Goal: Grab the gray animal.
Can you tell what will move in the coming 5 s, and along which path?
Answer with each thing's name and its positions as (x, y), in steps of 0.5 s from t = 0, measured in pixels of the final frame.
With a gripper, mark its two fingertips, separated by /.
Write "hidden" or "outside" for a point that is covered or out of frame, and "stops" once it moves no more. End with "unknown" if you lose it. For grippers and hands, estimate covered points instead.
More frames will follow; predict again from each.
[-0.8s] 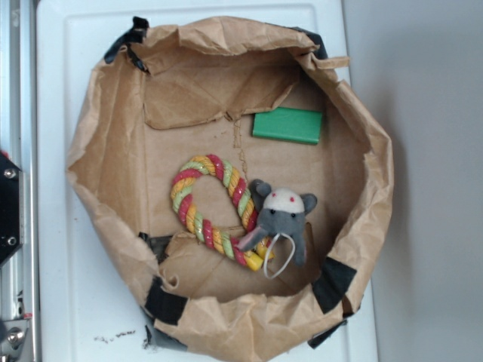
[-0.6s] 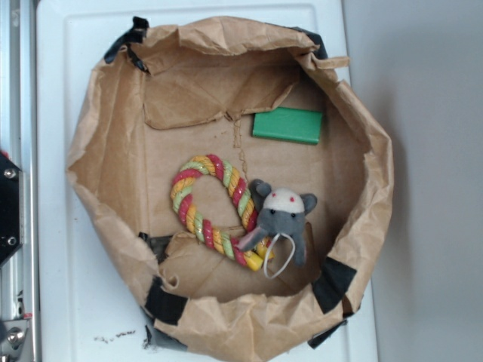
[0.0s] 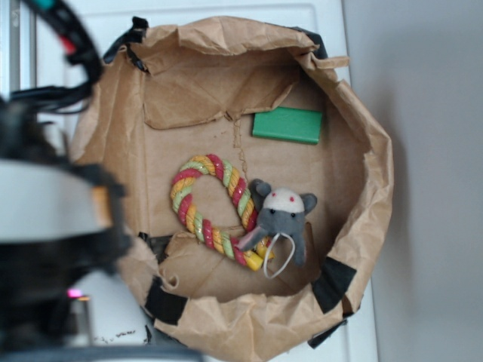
gray plush animal: (281, 216) (281, 216) (281, 216) hidden hidden hidden (288, 228) (285, 224) stops
robot's right gripper: (77, 205)/(81, 332) (171, 208)/(182, 325) (193, 205)/(206, 312) (250, 183)/(271, 262) (262, 220)/(284, 288) (279, 255)/(291, 306) (188, 203)/(192, 230) (204, 147)/(213, 190) (291, 177)/(317, 249) (292, 176)/(319, 252) (248, 169)/(260, 242)

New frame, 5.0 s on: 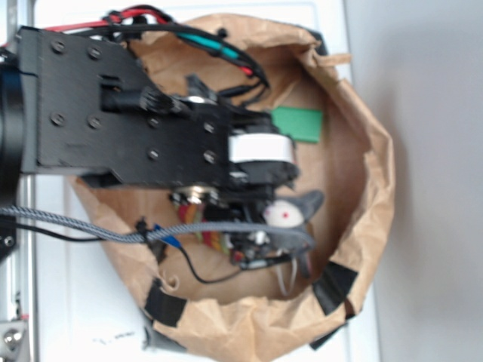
gray plush animal: (285, 224) (303, 225) (306, 225) hidden (301, 227) (301, 227) (300, 227) (298, 226) (298, 225) (304, 225) (294, 223)
robot's right gripper: (248, 169)/(260, 242) (268, 189)/(289, 257) (268, 210)/(282, 251) (278, 232)/(286, 252) (273, 205)/(284, 235) (279, 197)/(292, 264) (279, 199)/(291, 276) (277, 204)/(281, 282) (279, 204)/(283, 282) (288, 215)/(295, 290) (287, 225)/(297, 292)

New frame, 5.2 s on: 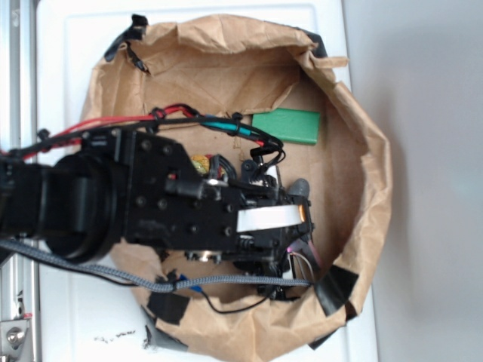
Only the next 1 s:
gray plush animal: (291, 222) (287, 221) (272, 227)
robot's right gripper: (274, 221)/(283, 287) (275, 226)/(281, 281) (262, 222)/(266, 273)

